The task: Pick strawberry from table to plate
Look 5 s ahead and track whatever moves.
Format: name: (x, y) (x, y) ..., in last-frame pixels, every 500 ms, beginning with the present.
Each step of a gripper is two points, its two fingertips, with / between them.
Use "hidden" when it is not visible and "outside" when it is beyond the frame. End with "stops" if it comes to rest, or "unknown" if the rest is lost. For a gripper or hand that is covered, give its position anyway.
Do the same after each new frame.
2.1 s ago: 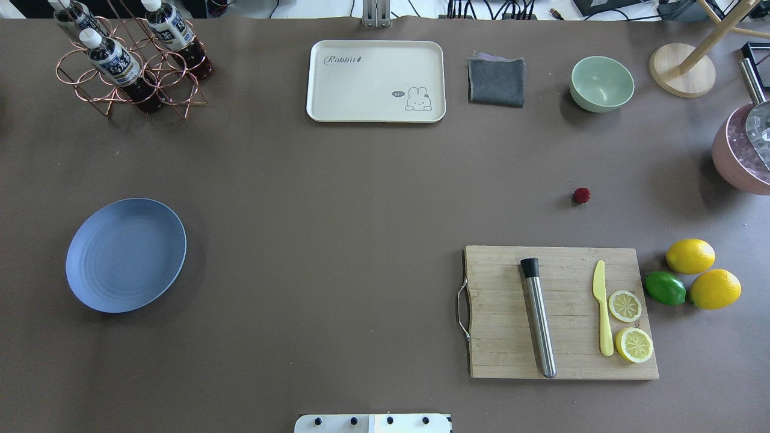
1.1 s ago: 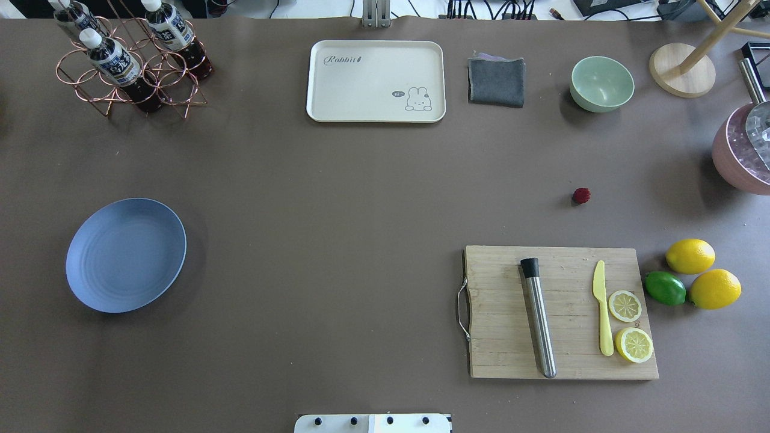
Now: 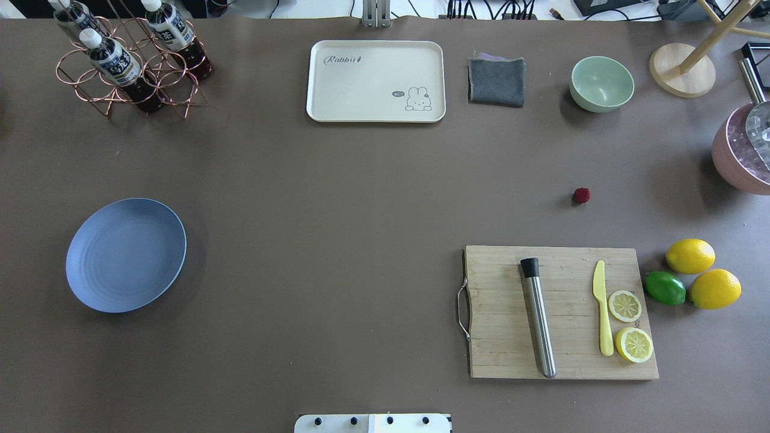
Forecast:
blue plate: (126, 255) (126, 255) (126, 255) (126, 255) (126, 255) (126, 255) (130, 256) (136, 257) (220, 226) (329, 212) (363, 217)
robot's left gripper: outside outside outside outside (2, 183)/(37, 192) (58, 221)/(90, 230) (80, 237)/(96, 241) (100, 238)/(102, 239) (172, 209)/(174, 209) (281, 204)/(283, 204) (314, 208)/(316, 208)
robot's right gripper: outside outside outside (757, 173)/outside (708, 186)/(755, 185) (700, 187)/(746, 188) (698, 187)/(744, 188) (696, 188)/(742, 189) (696, 188)/(742, 189) (689, 187)/(735, 188) (657, 176)/(701, 179)

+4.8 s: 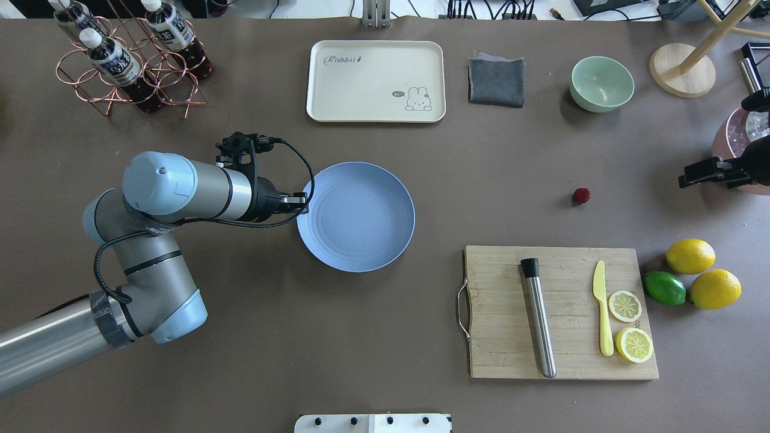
blue plate: (356, 216) (370, 218) stops
red strawberry: (581, 195) (581, 195) (581, 195) (581, 195) (581, 195) (581, 195) (581, 195) (573, 193) (529, 184) hidden hidden
robot's left gripper: (304, 208)/(306, 208) (315, 205)/(318, 205) (213, 165)/(251, 167) (25, 123)/(64, 139) outside outside outside outside outside outside outside
robot's right gripper: (680, 183)/(725, 184) (632, 171)/(675, 175) (595, 174)/(637, 180) (576, 182)/(619, 187) (571, 189)/(611, 193) (566, 195)/(604, 198) (563, 195)/(597, 197) (568, 198)/(583, 199) (520, 177)/(535, 181) (448, 185)/(462, 192) (390, 206)/(403, 215)

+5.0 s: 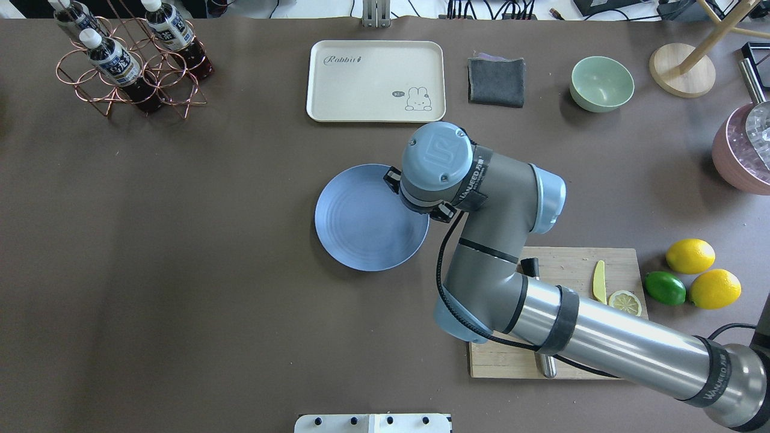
robot's right gripper: (388, 207)/(401, 216) (365, 214)/(377, 224) (364, 217)/(375, 227) (366, 209)/(387, 225) (379, 187)/(417, 211) (470, 163)/(517, 176) (605, 145)/(657, 144) (760, 161)/outside outside outside outside

